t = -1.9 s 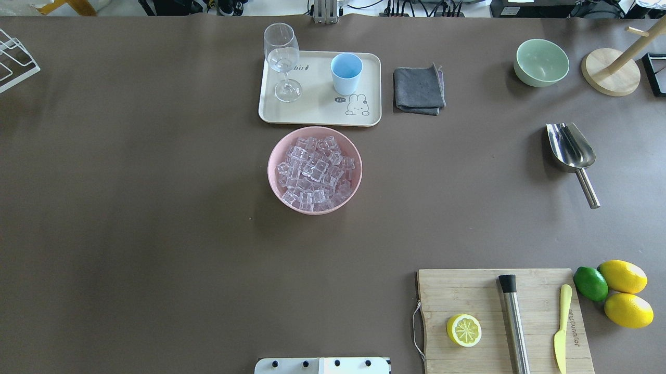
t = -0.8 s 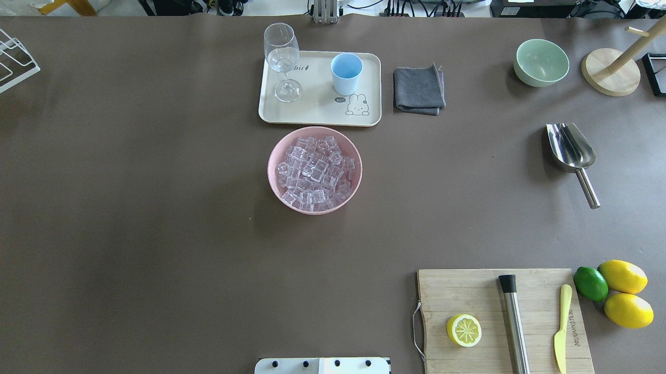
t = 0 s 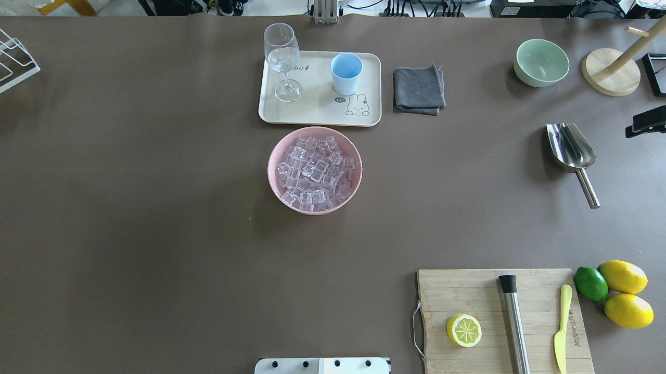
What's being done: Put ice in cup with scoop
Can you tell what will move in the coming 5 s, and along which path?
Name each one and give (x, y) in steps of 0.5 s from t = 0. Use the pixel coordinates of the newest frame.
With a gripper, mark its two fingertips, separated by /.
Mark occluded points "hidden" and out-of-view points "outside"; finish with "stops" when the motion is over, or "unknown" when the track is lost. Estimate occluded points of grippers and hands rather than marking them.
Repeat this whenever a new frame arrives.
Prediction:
metal scoop: (573, 158) (573, 158) (573, 158) (574, 158) (576, 160) (578, 143) (565, 96) (536, 69) (501, 83) (465, 104) (429, 117)
left gripper: outside outside (161, 137)/(149, 143) (210, 140)/(197, 146) (248, 144)/(235, 148) (264, 150)/(251, 154) (277, 158)/(262, 159) (280, 162)/(267, 162) stops
right gripper: outside outside (562, 179)/(561, 188) (571, 185)/(569, 195) (579, 188)/(577, 199) (590, 175)/(588, 187) (591, 129)/(589, 141) (580, 101)/(579, 112) (554, 99)/(553, 110) (524, 101)/(524, 113) (479, 109)/(481, 120)

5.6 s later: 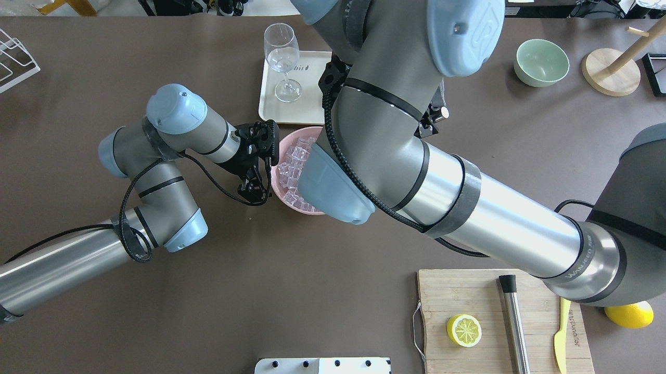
metal scoop: (387, 127) (367, 142) (355, 147) (352, 152) (349, 158) (346, 161) (345, 163) (340, 160) (335, 161) (337, 158) (343, 152)
pink bowl of ice: (317, 170) hidden hidden (319, 169) (319, 169) (319, 167) (319, 166) (319, 162) (320, 155) stops
single clear ice cube: (306, 198) hidden hidden hidden (305, 194) (303, 191) (301, 188) (299, 185) (296, 186) (294, 205) (279, 229)
cluster of clear ice cubes: (313, 166) hidden hidden hidden (310, 164) (309, 163) (308, 161) (306, 158) (305, 158) (311, 156) (320, 150)
right gripper: (423, 119)/(428, 131) (388, 131)/(394, 143) (371, 137)/(378, 148) (375, 142)/(380, 153) (380, 150)/(382, 160) (382, 154)/(383, 164) (382, 156)/(382, 166) (380, 157)/(378, 167) (377, 162)/(374, 172) (382, 163)/(379, 174) (392, 161)/(388, 171)

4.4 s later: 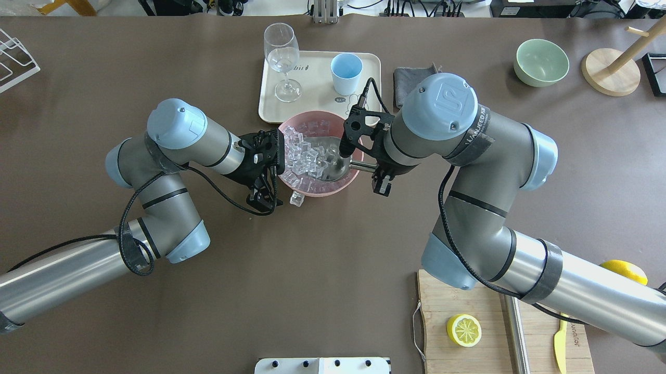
metal scoop: (336, 160) (341, 153) (348, 142) (364, 113) (381, 80) (385, 59) (382, 64) (392, 66) (412, 61) (433, 57) (462, 58)
single clear ice cube: (298, 198) (283, 223) (274, 237) stops
cluster of clear ice cubes: (309, 157) (318, 152) (327, 139) (344, 107) (360, 73) (367, 53) (360, 61) (359, 66) (354, 67) (349, 68) (344, 69)
left gripper: (283, 165)/(276, 165) (283, 165)/(276, 165) (284, 165)/(275, 165) (282, 164)/(270, 164) (275, 162)/(262, 162) (263, 157)/(249, 159) (227, 146)/(213, 150) (166, 131)/(154, 138) outside outside outside
right gripper: (380, 164)/(377, 175) (390, 162)/(386, 172) (399, 154)/(395, 164) (411, 129)/(406, 139) (420, 97)/(414, 107) (414, 72)/(408, 81) (412, 71)/(407, 81) (424, 67)/(420, 77) (448, 62)/(445, 73) (472, 58)/(469, 68) (502, 61)/(500, 71)

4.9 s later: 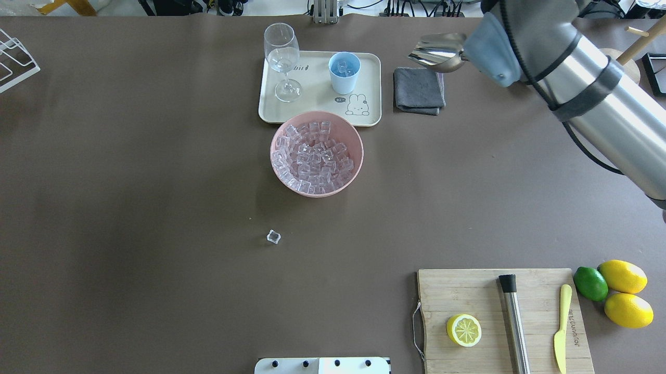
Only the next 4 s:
metal scoop: (450, 53) (513, 80) (577, 108) (636, 134) (634, 144) (633, 153) (632, 159) stops
right gripper: (491, 54)/(489, 64) (546, 89)/(543, 100) (601, 123)/(597, 136) (651, 155)/(646, 169) (646, 162)/(643, 174) (641, 168)/(640, 179) (638, 171)/(638, 182) outside outside

